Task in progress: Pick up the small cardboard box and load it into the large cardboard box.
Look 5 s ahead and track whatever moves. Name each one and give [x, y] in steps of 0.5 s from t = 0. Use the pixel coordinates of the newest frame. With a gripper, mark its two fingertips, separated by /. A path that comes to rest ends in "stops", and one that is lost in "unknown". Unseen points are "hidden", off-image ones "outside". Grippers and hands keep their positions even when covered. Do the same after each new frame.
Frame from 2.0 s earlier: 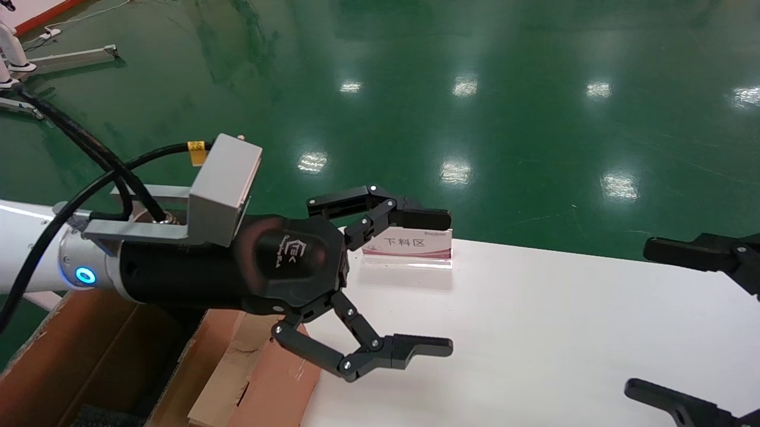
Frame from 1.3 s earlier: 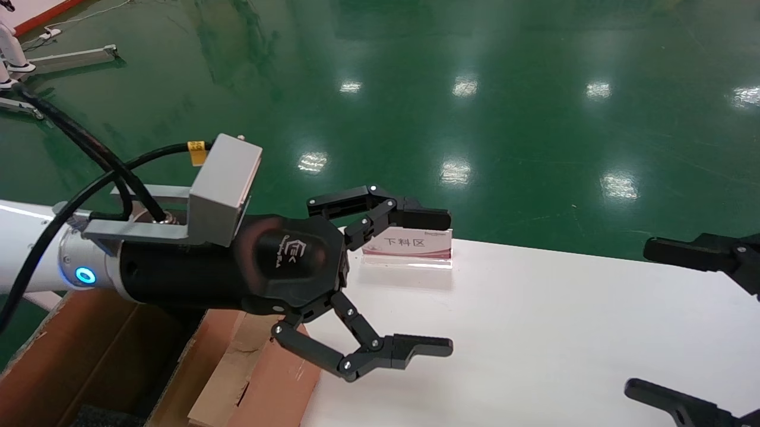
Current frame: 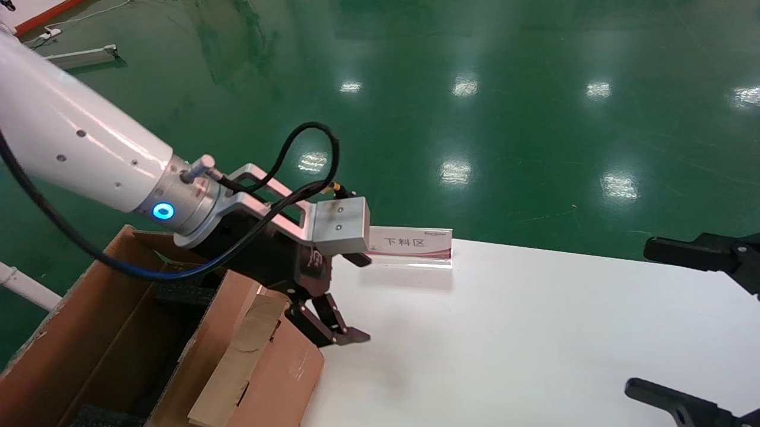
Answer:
small cardboard box: [258, 375] [258, 375] [258, 375] [258, 375] [258, 375] [258, 375] [258, 375] [258, 375] [258, 371] [262, 359] [281, 246]
robot's left gripper: [364, 342]/[371, 280] [321, 333]/[315, 280] [293, 351]/[277, 300] [274, 370]/[250, 322] [265, 391]/[238, 347] [267, 401]/[238, 358] [268, 403]/[239, 360] [267, 402]/[241, 363] [264, 396]/[247, 370] [272, 352]/[264, 341] [260, 246]/[252, 237]
robot's right gripper: [726, 403]/[737, 273] [726, 403]/[737, 273] [726, 403]/[737, 273] [726, 403]/[737, 273] [726, 403]/[737, 273] [726, 403]/[737, 273] [726, 403]/[737, 272] [725, 400]/[735, 273] [711, 380]/[721, 282] [698, 348]/[703, 301] [695, 329]/[697, 317]

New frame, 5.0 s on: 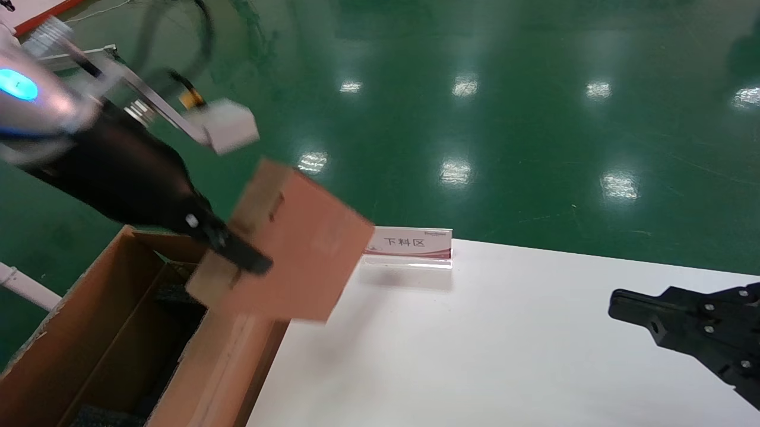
small cardboard box: [281, 246] [194, 161] [94, 258] [57, 304] [69, 331] [82, 346] [84, 345] [76, 341] [68, 335] [75, 334] [77, 339]
robot's left gripper: [260, 246]/[252, 237] [179, 202]/[169, 193] [79, 292]/[68, 282] [33, 333]/[21, 325] [60, 352]/[50, 346] [83, 361]/[73, 357] [84, 354]/[74, 350] [67, 349]/[56, 346] [64, 341]/[53, 337] [66, 338]/[55, 334] [70, 345]/[61, 342]
robot's right gripper: [695, 329]/[697, 317] [695, 325]/[696, 320] [695, 330]/[697, 315] [699, 353]/[705, 298] [716, 387]/[726, 279] [726, 402]/[736, 273] stops

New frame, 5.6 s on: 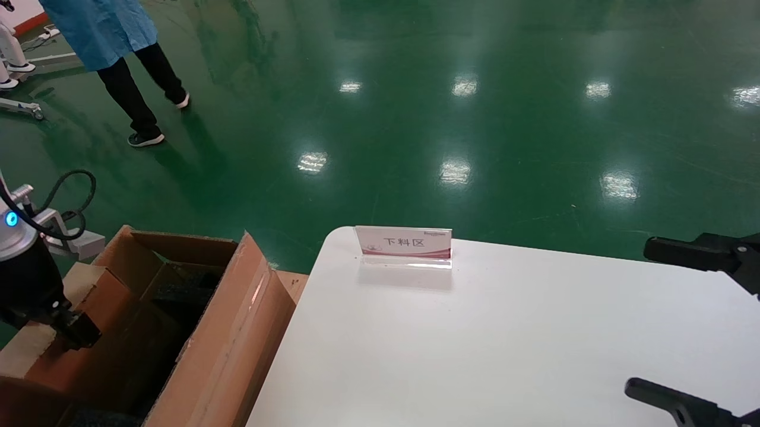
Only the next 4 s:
small cardboard box: [81, 344] [85, 351] [85, 353] [98, 358] [136, 370] [151, 375] stops
robot's left gripper: [80, 355]/[72, 351] [78, 359]/[71, 356] [77, 360]/[70, 357] [81, 361]/[64, 355] [91, 361]/[58, 347] [123, 334]/[88, 312] [171, 298]/[156, 265] [199, 293]/[195, 251] [238, 297]/[237, 255]

